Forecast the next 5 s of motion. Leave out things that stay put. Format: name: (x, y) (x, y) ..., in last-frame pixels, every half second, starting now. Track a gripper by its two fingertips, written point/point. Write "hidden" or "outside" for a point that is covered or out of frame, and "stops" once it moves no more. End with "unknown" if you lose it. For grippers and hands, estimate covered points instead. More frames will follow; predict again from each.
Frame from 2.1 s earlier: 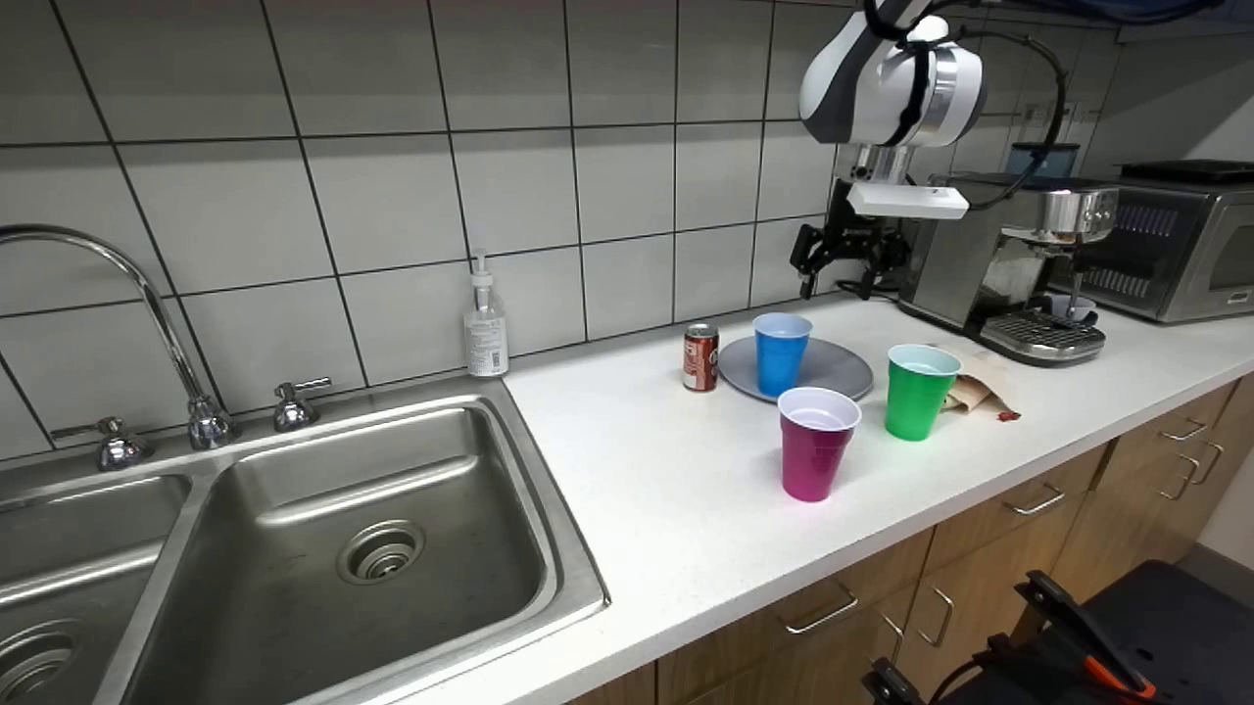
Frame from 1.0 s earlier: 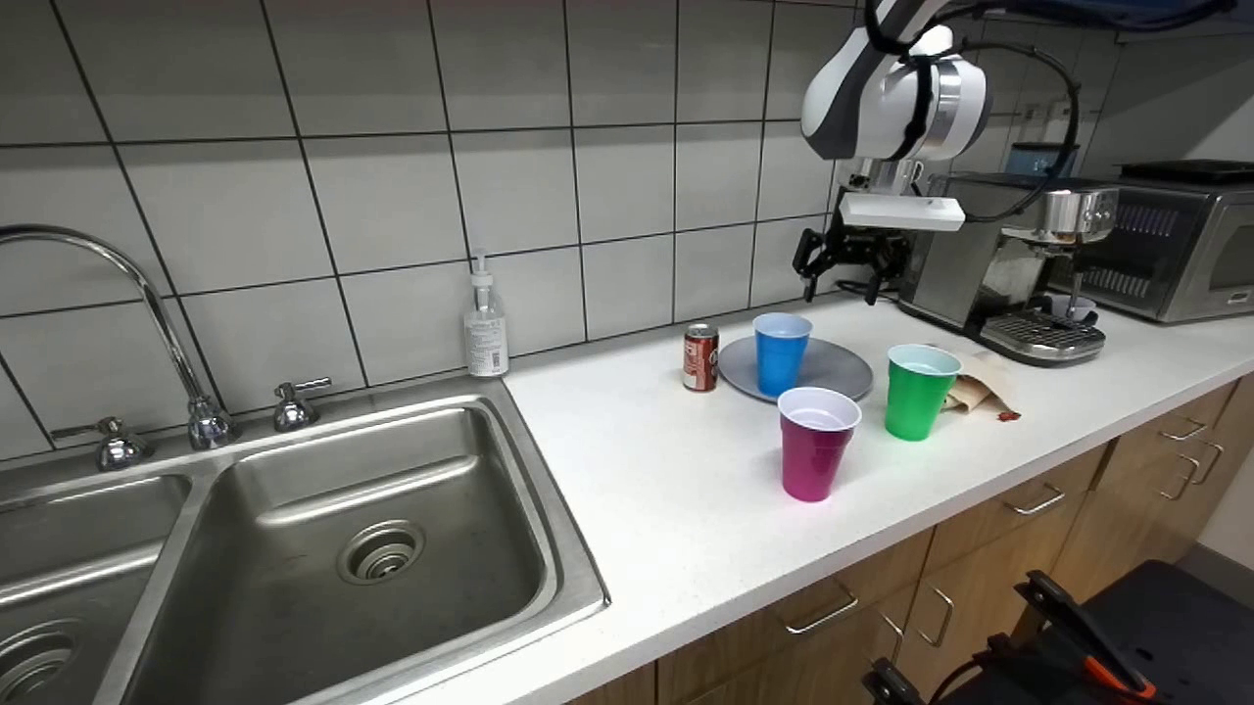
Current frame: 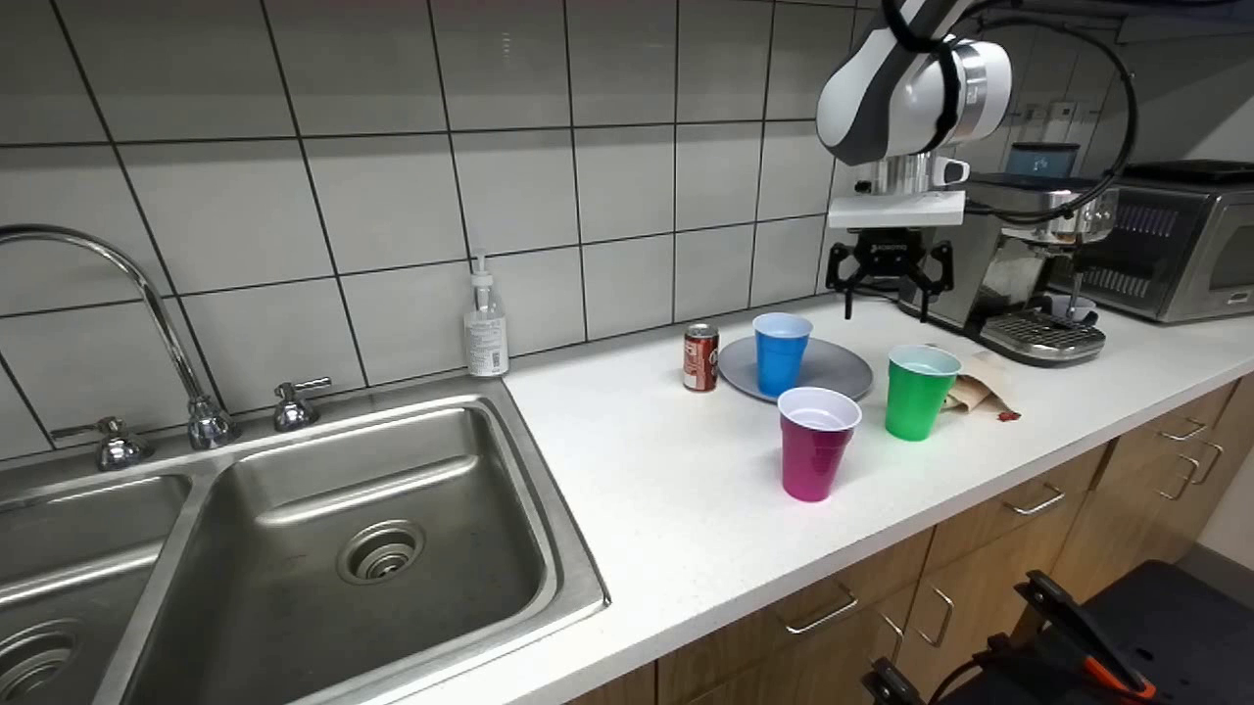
green plastic cup: (919, 392) (919, 392) (919, 392) (919, 392) (919, 392) (914, 391) (913, 387) (917, 371) (905, 344) (882, 325) (855, 314)
gripper: (921, 319)/(852, 318) (921, 320)/(853, 317) (921, 333)/(855, 328) (914, 351)/(849, 345) (908, 363)/(847, 359) (892, 369)/(867, 367) (885, 363)/(882, 363) (896, 348)/(892, 348) (880, 322)/(877, 322) (858, 302)/(855, 302) (838, 293)/(836, 293)

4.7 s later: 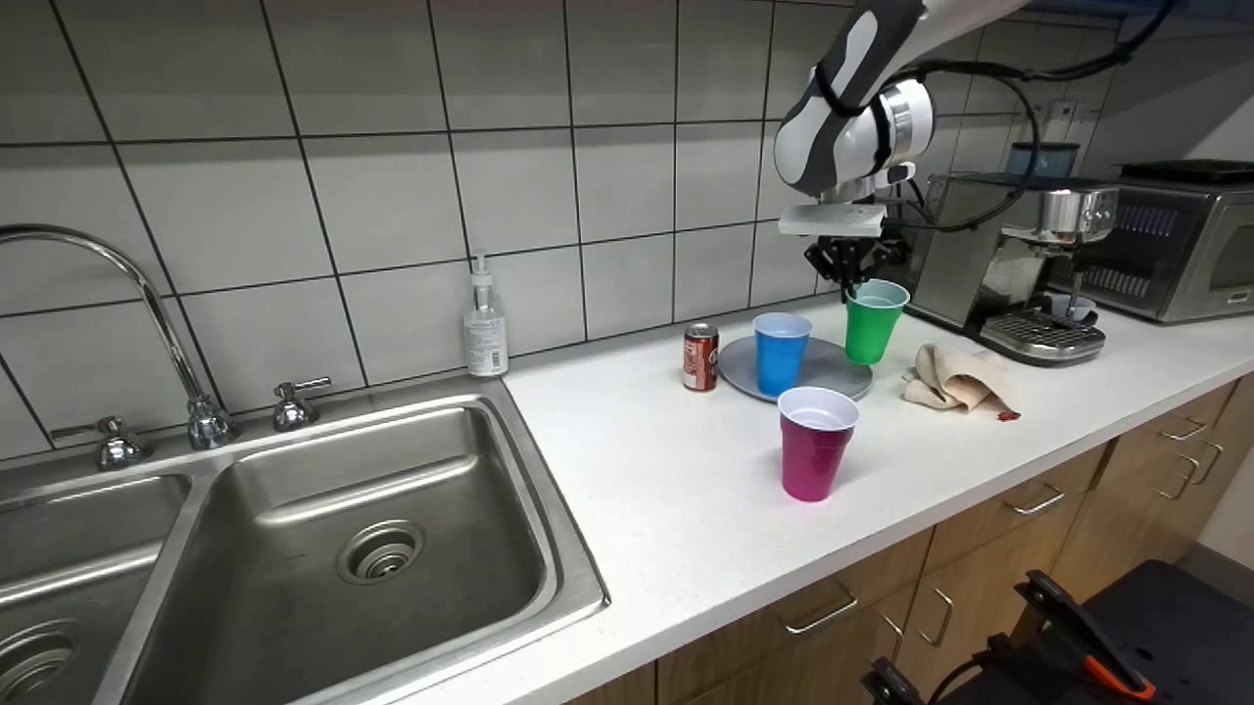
green plastic cup: (874, 321) (846, 310) (815, 315) (803, 320) (794, 324) stops
gripper: (851, 302)/(849, 301) (828, 289)/(825, 289) (797, 295)/(795, 295) (780, 305)/(778, 305) (779, 304)/(773, 304) (797, 302)/(763, 300) (807, 282)/(759, 280) (805, 274)/(757, 271) (808, 283)/(758, 277) (820, 290)/(765, 282) (838, 307)/(777, 301)

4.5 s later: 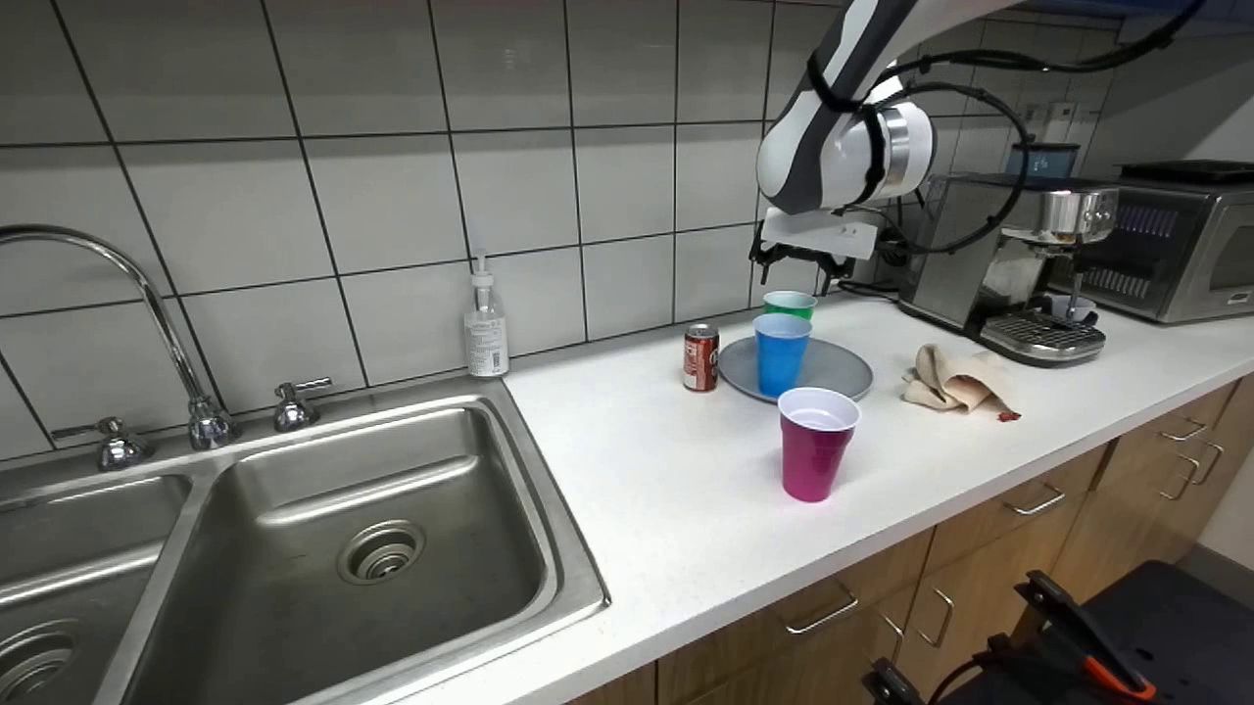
gripper: (821, 291)/(766, 283) (840, 308)/(778, 302) (853, 314)/(787, 308) (859, 330)/(789, 326) (831, 364)/(756, 367) (824, 380)/(748, 385) (823, 381)/(747, 387) (823, 381)/(747, 387) (821, 383)/(745, 388) (810, 385)/(735, 390) (801, 398)/(728, 403)

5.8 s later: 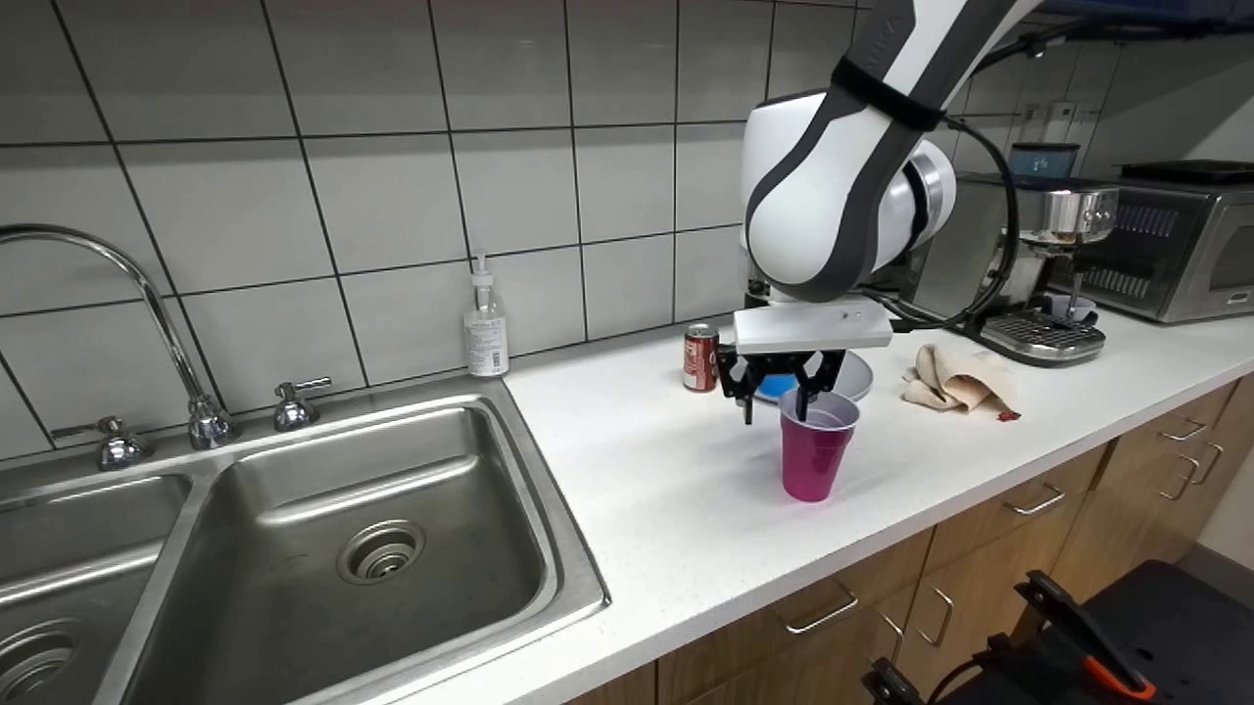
magenta plastic cup: (815, 443) (811, 439) (815, 419) (819, 397) (850, 366) (858, 344) (875, 335) (881, 332) (861, 338) (846, 341) (843, 346)
gripper: (798, 415)/(748, 420) (779, 421)/(771, 422) (777, 413)/(774, 414) (786, 382)/(784, 383) (823, 354)/(821, 355) (836, 331)/(834, 332) (870, 320)/(869, 321) (870, 321)/(869, 322) (849, 330)/(848, 331) (837, 331)/(836, 332) (836, 333)/(834, 335)

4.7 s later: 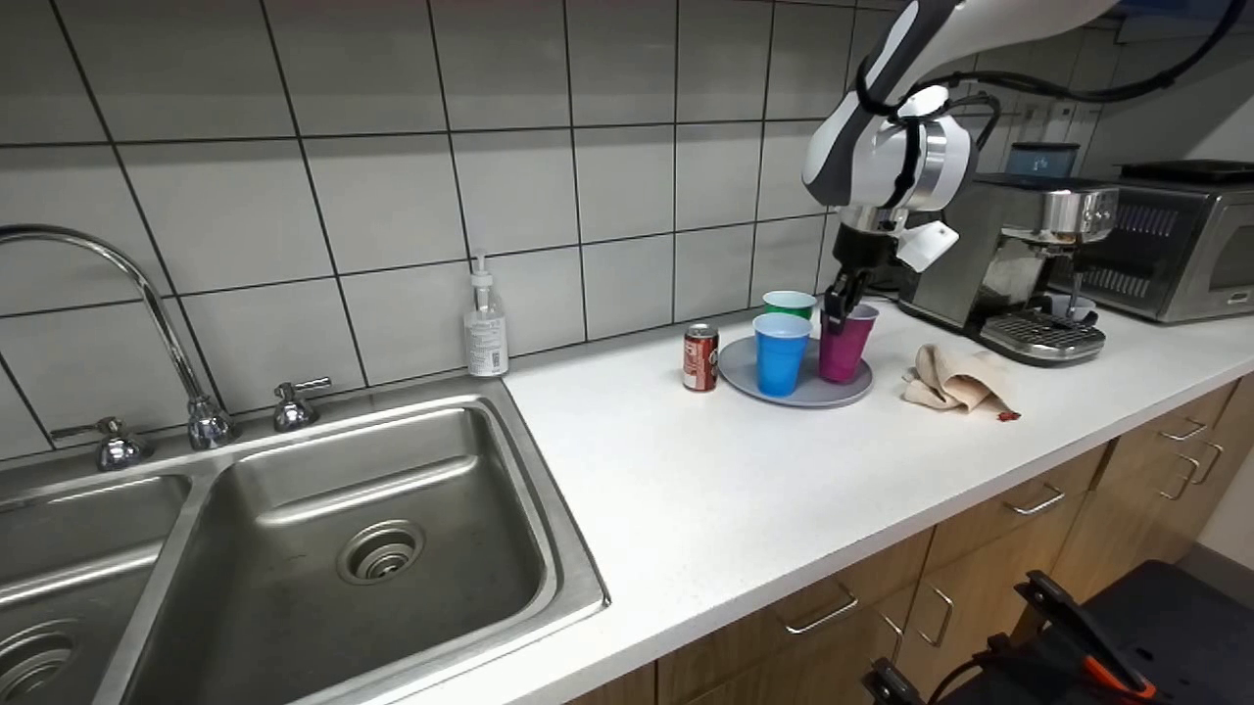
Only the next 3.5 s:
gripper: (835, 333)/(835, 334) (838, 328)/(831, 336) (845, 315)/(827, 334) (853, 296)/(832, 314) (863, 286)/(835, 301) (874, 294)/(845, 310) (887, 305)/(856, 322) (892, 308)/(862, 326)

